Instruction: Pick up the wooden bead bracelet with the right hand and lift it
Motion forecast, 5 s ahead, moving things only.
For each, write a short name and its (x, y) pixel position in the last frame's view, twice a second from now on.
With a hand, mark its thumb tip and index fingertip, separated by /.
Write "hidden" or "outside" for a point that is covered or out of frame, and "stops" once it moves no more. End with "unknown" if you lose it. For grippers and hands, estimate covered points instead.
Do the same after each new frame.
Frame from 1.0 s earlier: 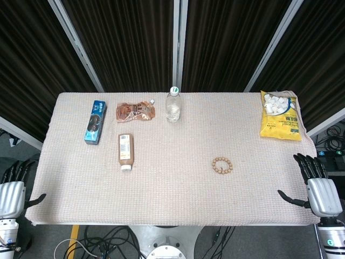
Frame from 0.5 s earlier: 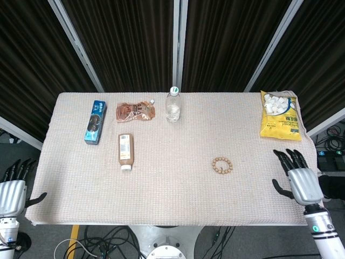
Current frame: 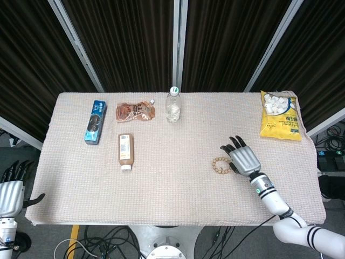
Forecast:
wooden bead bracelet: (222, 165) (222, 165) (222, 165) (225, 165) (224, 165) (222, 165) (220, 159) (207, 159) (214, 159) (214, 159) (218, 159)
left robot hand: (45, 194)/(34, 162) (45, 194)/(34, 162) (44, 194)/(34, 162) (45, 194)/(34, 161) (47, 192)/(38, 160) (50, 191)/(41, 158) stops
right robot hand: (230, 164)/(220, 148) (219, 164)/(212, 152) (216, 164)/(211, 156) (222, 161)/(219, 156) (227, 160)/(226, 156) (223, 162)/(223, 160) (216, 162)/(215, 160) (205, 169)/(202, 159) (234, 150)/(209, 157) (216, 164)/(208, 159) (213, 167)/(211, 159)

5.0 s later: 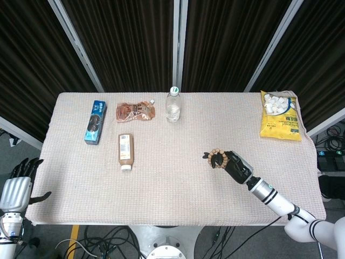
wooden bead bracelet: (218, 159) (222, 158) (223, 158) (222, 157) (222, 161) (223, 162) (223, 161) (223, 157) (223, 154) (228, 149) (219, 158)
right robot hand: (213, 167)/(211, 159) (218, 167)/(215, 158) (218, 168)/(215, 158) (218, 168)/(215, 156) (217, 172)/(213, 159) (221, 173)/(215, 157) (221, 172)/(217, 158) (218, 168)/(217, 156) (218, 165)/(217, 153) (229, 163)/(221, 158) (219, 167)/(219, 144)

